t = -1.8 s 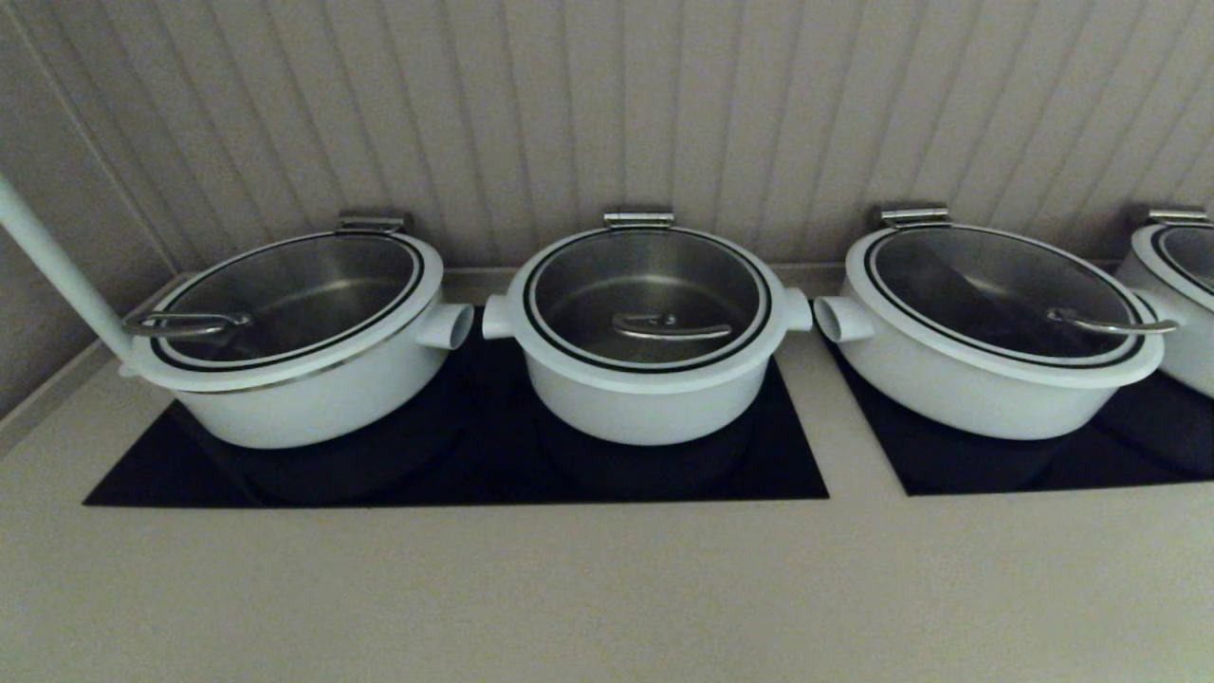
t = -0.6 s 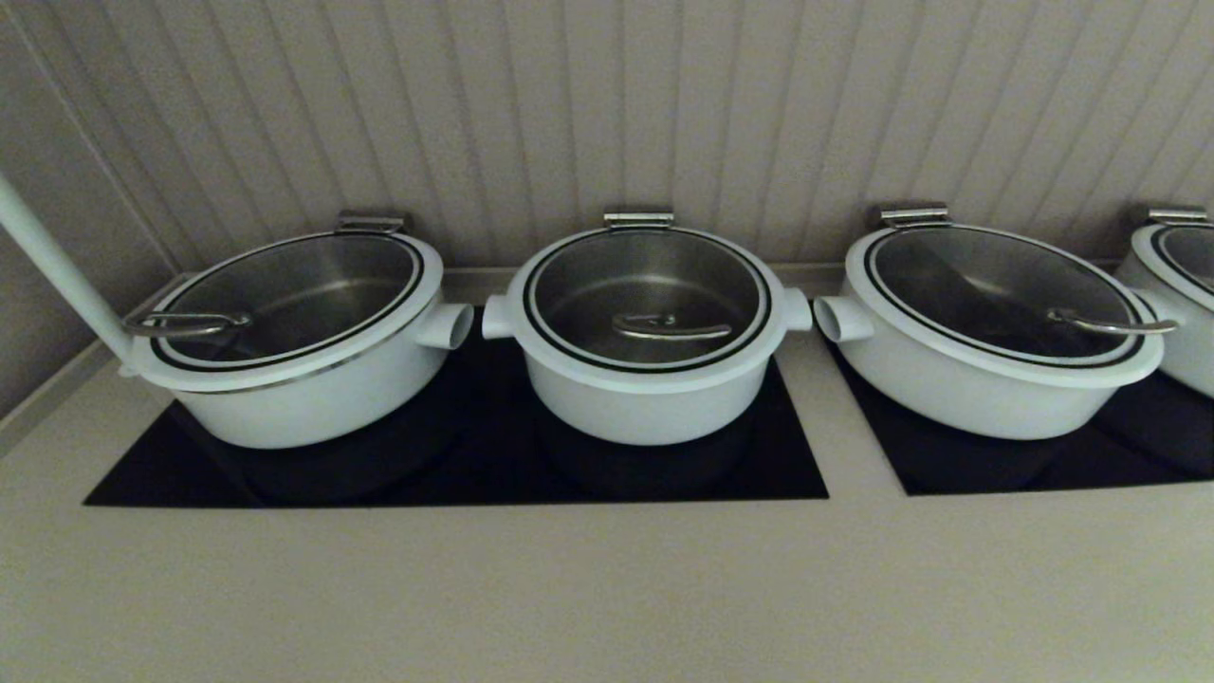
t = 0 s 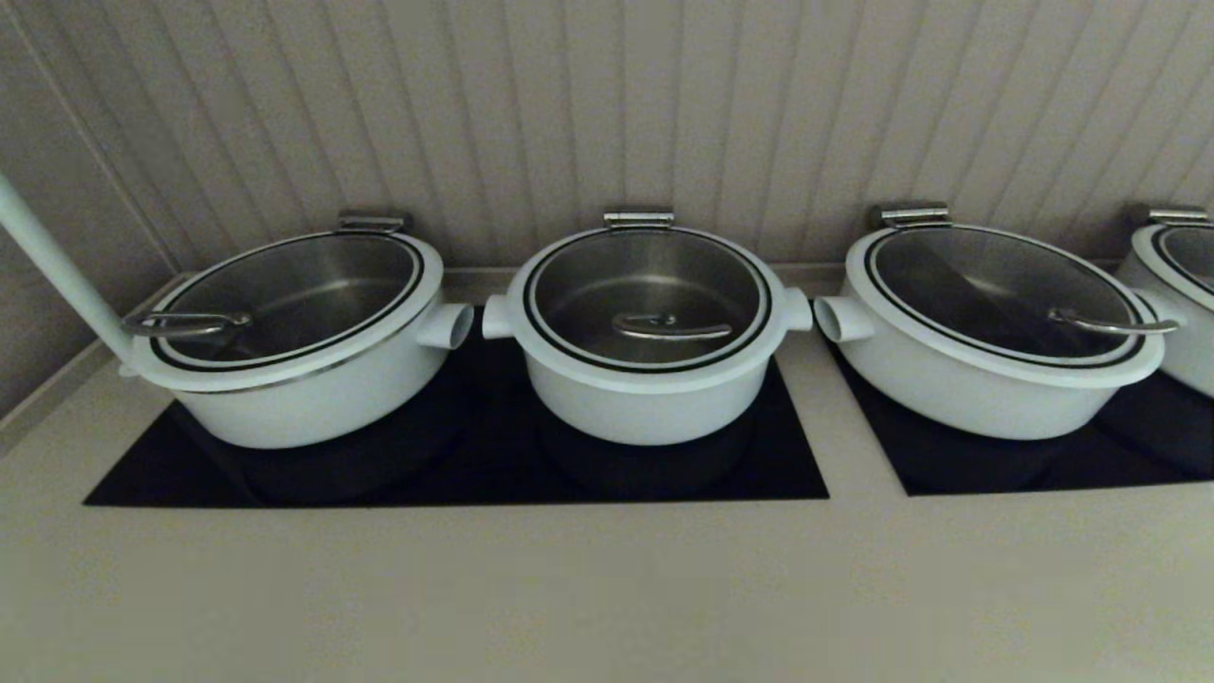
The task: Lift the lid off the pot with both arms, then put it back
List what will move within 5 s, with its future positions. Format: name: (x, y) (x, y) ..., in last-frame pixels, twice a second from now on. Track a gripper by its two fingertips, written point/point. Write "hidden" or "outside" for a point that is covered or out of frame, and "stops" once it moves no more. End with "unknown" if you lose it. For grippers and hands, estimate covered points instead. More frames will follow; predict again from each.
robot's right gripper: outside (1100, 487)/(1100, 482) (879, 449)/(879, 444) (738, 377)/(739, 373) (698, 329)/(700, 327) (664, 350)/(666, 347) (679, 347)/(681, 345) (690, 360)/(692, 358) (679, 327)/(681, 325) (673, 307)/(676, 305) (674, 300)/(676, 298)

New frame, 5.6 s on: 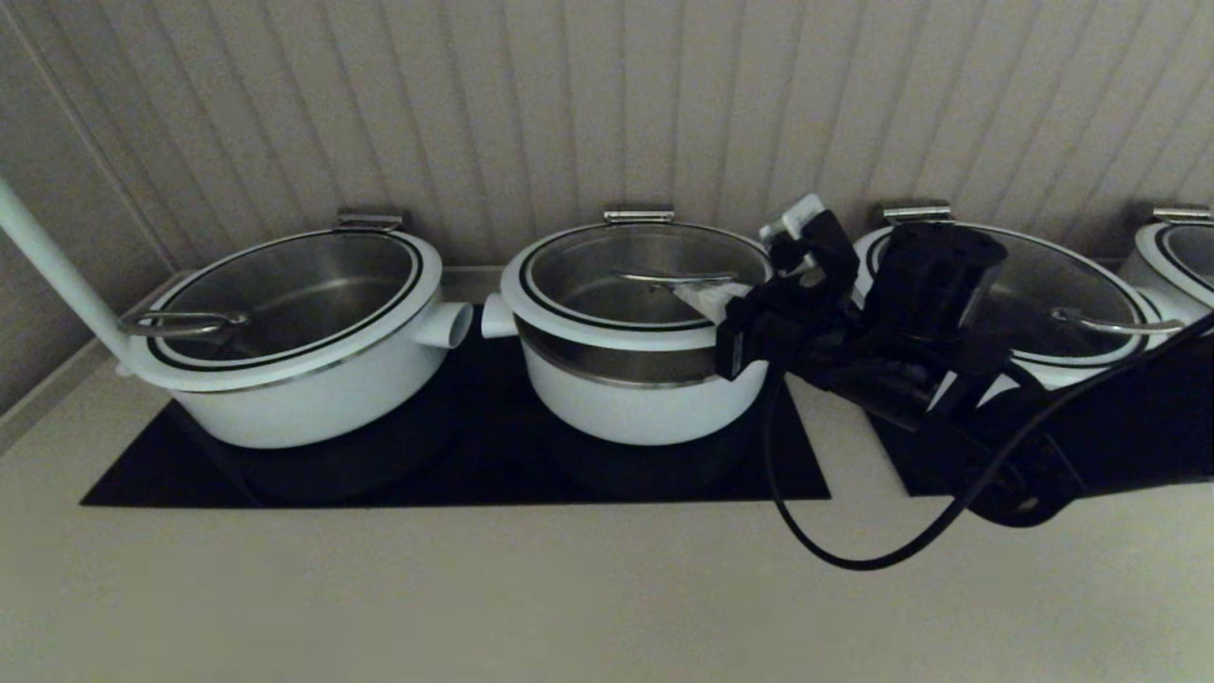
robot's left gripper: outside outside outside (9, 526)/(15, 528) (189, 494)/(193, 496) (362, 441)/(365, 444) (484, 408)/(486, 409) (531, 414)/(534, 416) (565, 364)/(568, 365) (581, 342)/(584, 343) (584, 342)/(587, 343)
robot's right gripper: (672, 275)/(674, 273) (672, 275)/(674, 273) (670, 267)/(673, 265) (670, 258)/(673, 256) (670, 258)/(673, 256) (670, 247)/(672, 246) stops

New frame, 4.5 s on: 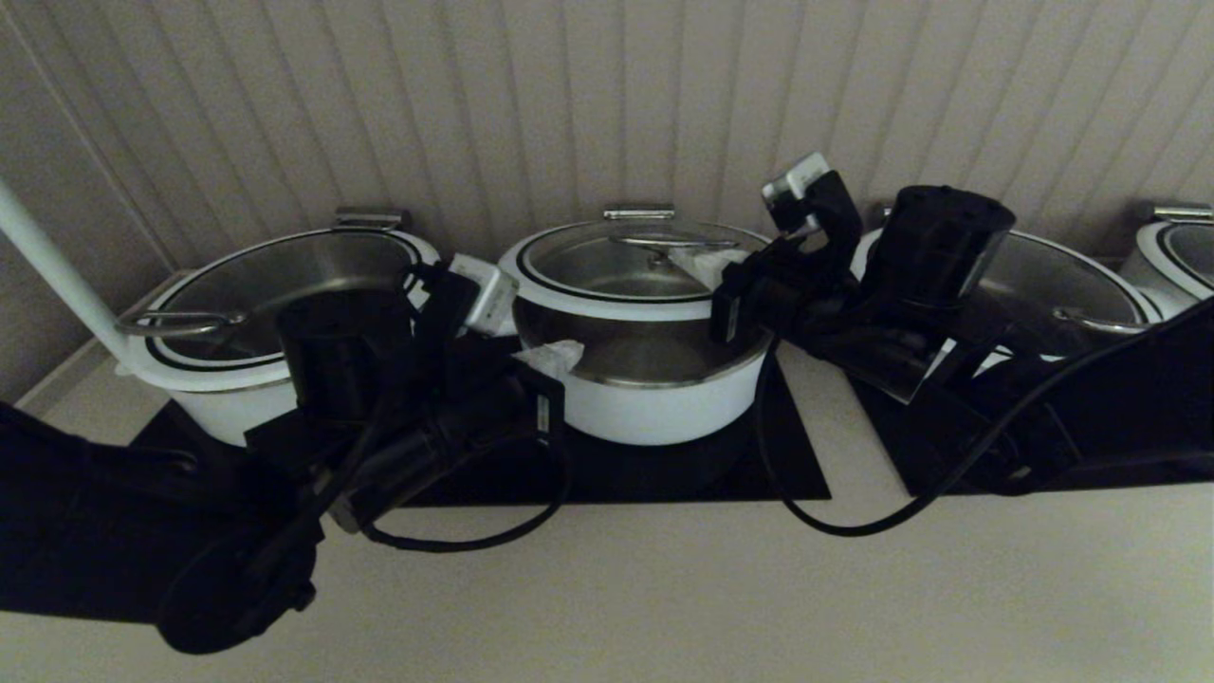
robot's left gripper: (580, 344)/(583, 345) (584, 342)/(587, 343) (585, 346)/(587, 347) (586, 323)/(589, 324) (582, 324)/(585, 324) (577, 322)/(580, 323) (580, 311)/(582, 312) (574, 294)/(577, 295) (563, 294)/(566, 294) stops
robot's right gripper: (668, 240)/(671, 238) (672, 240)/(675, 238) (688, 256)/(691, 254) (718, 252)/(721, 249) (804, 266)/(807, 264) (857, 320)/(860, 317) (788, 264)/(791, 261) (732, 316)/(734, 313) (719, 413)/(721, 409) (738, 439)/(740, 436) (748, 397)/(750, 395)

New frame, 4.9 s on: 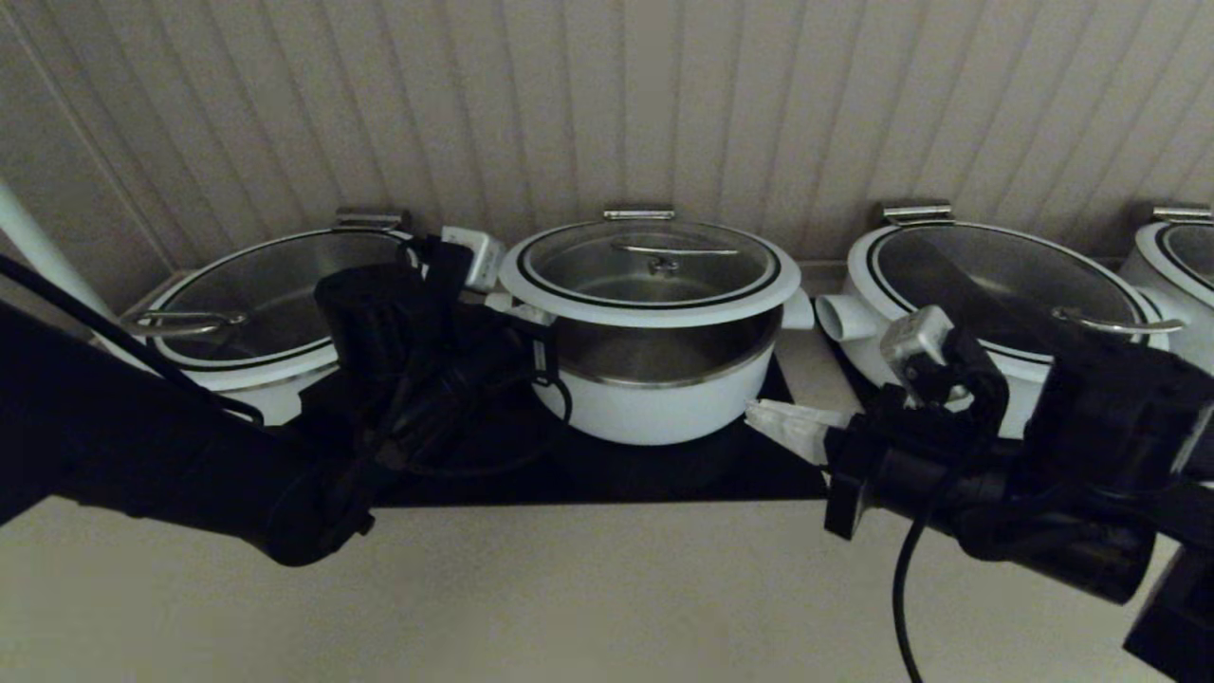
white-rimmed glass pot lid: (649, 269) (649, 271) (649, 271) (649, 271) (649, 271) (649, 258) (649, 244) (649, 231) (649, 220) stops
robot's left gripper: (557, 294)/(559, 295) (557, 295)/(559, 295) (556, 295)/(559, 296) (552, 295)/(554, 296) (551, 296)/(553, 296) (551, 297)/(554, 298) (545, 318)/(548, 319) (541, 334)/(544, 334) (533, 331)/(536, 332) (457, 329)/(460, 331) (318, 366)/(321, 367)
robot's right gripper: (744, 404)/(747, 402) (748, 382)/(750, 380) (736, 353)/(739, 352) (722, 335)/(724, 333) (745, 317)/(747, 315) (743, 289)/(745, 287) (739, 260)/(742, 258) (738, 241)/(741, 240) (736, 226)/(739, 224) stops

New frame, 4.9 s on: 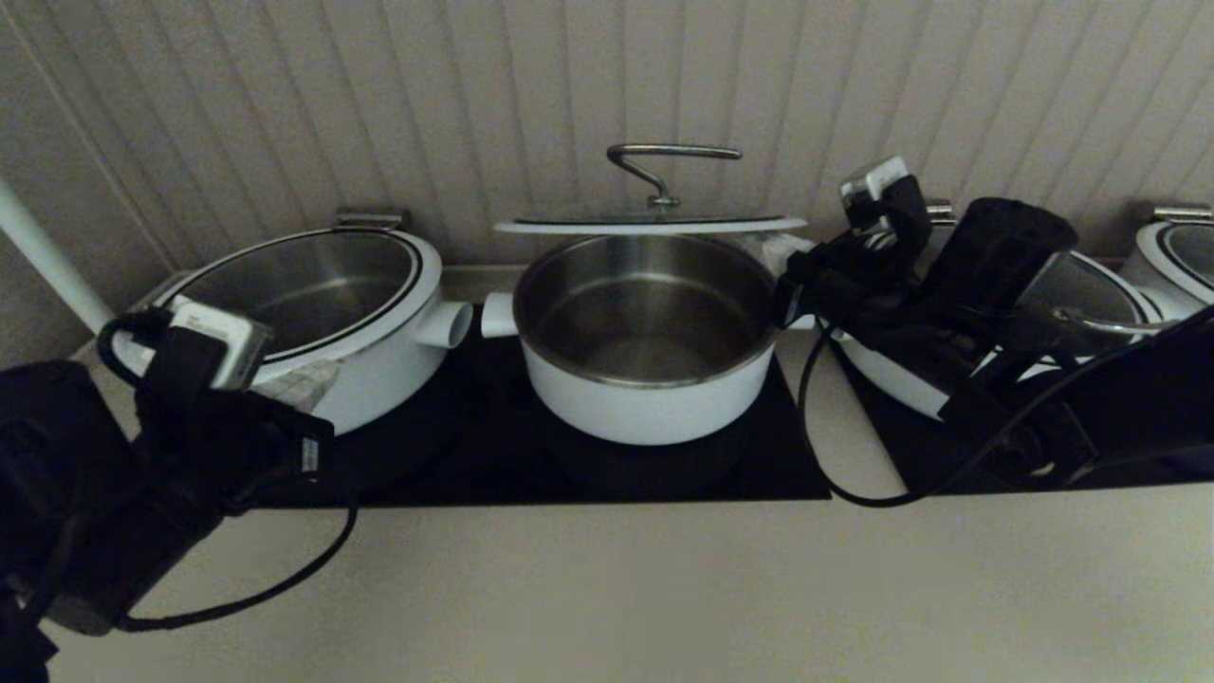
robot's left gripper: (332, 361)/(336, 362) (222, 447)/(227, 448) (111, 550)/(117, 550) (53, 681)/outside outside outside outside outside outside outside outside
robot's right gripper: (738, 222)/(740, 221) (740, 217)/(743, 215) (741, 209)/(744, 208) (741, 205)/(744, 203) stops

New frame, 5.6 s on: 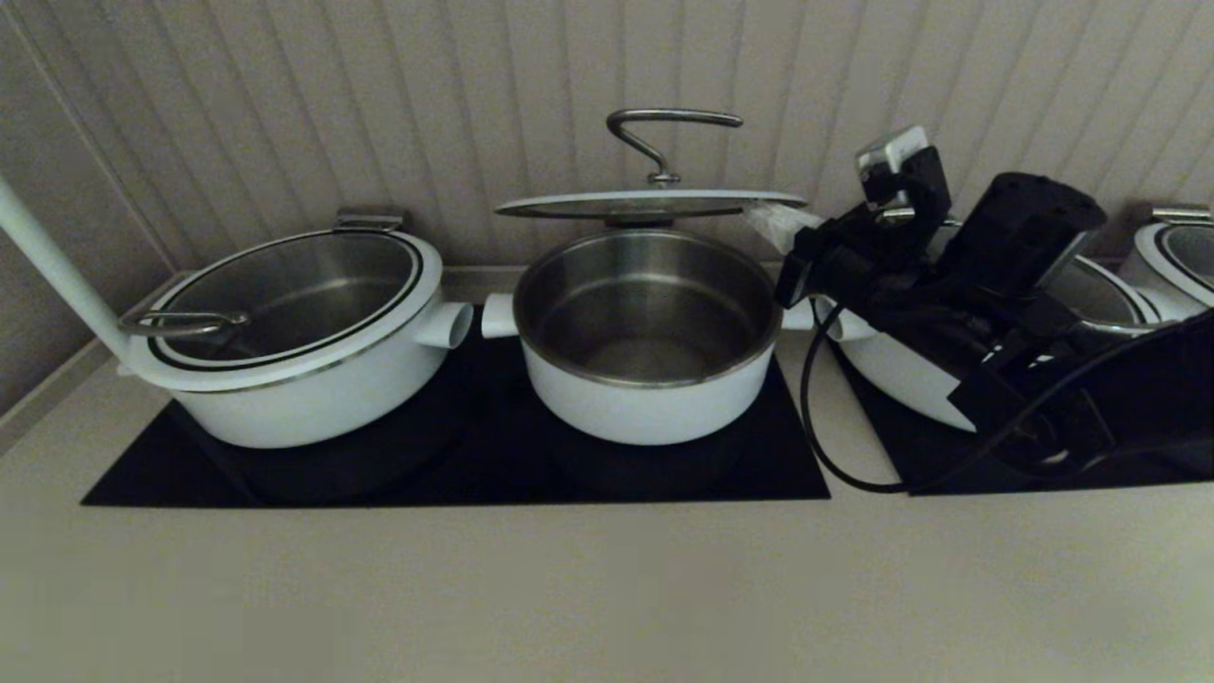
robot's right gripper: (743, 196)/(746, 194) (744, 193)/(748, 191) (745, 192)/(748, 191) (745, 192)/(748, 190) (749, 185)/(752, 183) (753, 177)/(756, 175) (753, 179)/(756, 178) (751, 180)/(753, 179) (750, 164)/(753, 162) (751, 153)/(755, 151) (762, 144)/(765, 142)

